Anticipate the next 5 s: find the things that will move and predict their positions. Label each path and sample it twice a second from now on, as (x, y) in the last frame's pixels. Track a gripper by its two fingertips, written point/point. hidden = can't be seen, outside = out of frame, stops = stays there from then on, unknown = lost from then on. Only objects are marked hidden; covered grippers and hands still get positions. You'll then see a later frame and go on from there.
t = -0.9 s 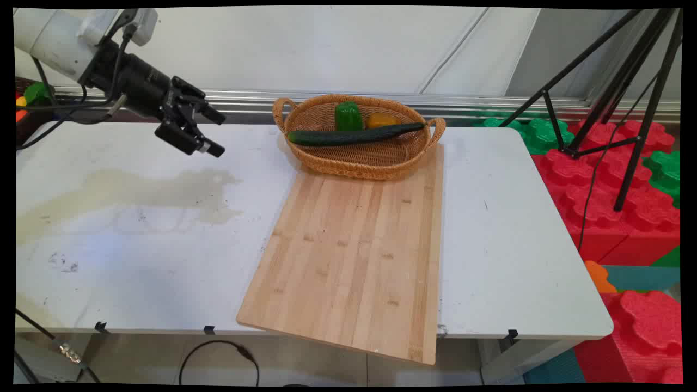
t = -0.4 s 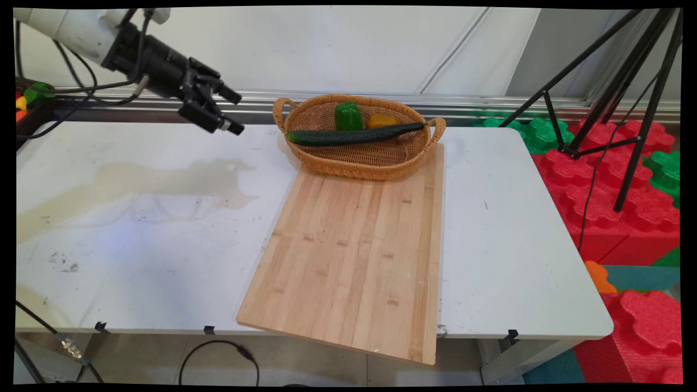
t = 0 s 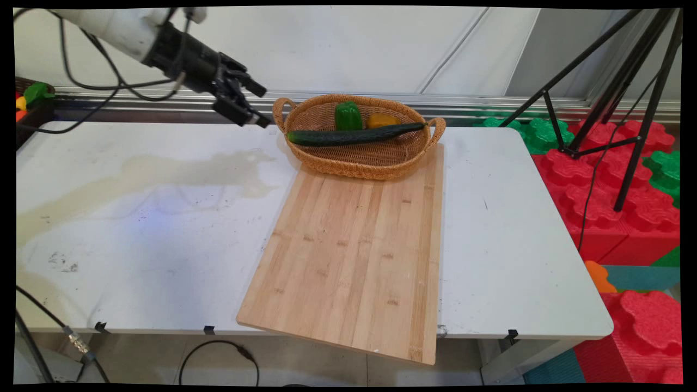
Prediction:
long dark green cucumber: (355, 136) (355, 136) (355, 136) (355, 136) (355, 135) (354, 132) (352, 125) (343, 114) (333, 121) (320, 146) (312, 183)
black robot gripper: (268, 123)/(265, 93) (297, 133)/(293, 103) (307, 142)/(306, 114) (317, 148)/(315, 121) (323, 147)/(321, 129) (323, 143)/(321, 126) (319, 135)/(317, 118) (306, 128)/(304, 109) (288, 137)/(288, 118) (267, 161)/(269, 142) (254, 192)/(258, 174)

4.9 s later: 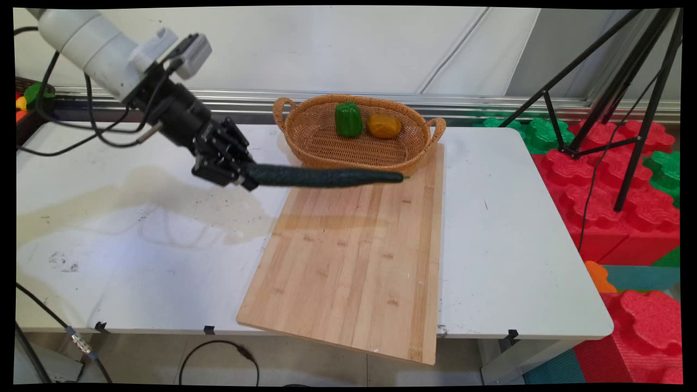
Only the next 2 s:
long dark green cucumber: (311, 177) (315, 217) (326, 241) (334, 256) (337, 257)
black robot gripper: (254, 187)/(257, 169) (259, 224)/(264, 205) (274, 246)/(280, 227) (289, 262)/(294, 240) (293, 270)/(301, 236)

